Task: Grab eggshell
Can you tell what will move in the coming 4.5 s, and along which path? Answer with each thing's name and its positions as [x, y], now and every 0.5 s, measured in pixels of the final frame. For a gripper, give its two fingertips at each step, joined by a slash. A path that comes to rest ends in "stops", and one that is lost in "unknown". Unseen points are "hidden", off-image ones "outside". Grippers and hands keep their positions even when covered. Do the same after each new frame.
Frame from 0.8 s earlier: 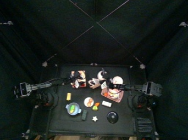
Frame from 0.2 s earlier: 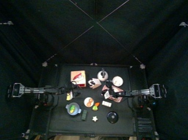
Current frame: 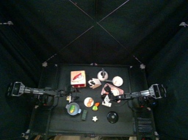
robot's left gripper: [81, 92]/[81, 98] [79, 99]/[78, 106] [78, 102]/[77, 109] stops
robot's right gripper: [100, 98]/[100, 98] [94, 102]/[95, 102] [91, 104]/[93, 102] [90, 105]/[93, 103] [90, 103]/[94, 102] [91, 101]/[95, 100] [92, 102]/[97, 100] [89, 105]/[94, 103] [88, 103]/[93, 102] [89, 103]/[92, 102]

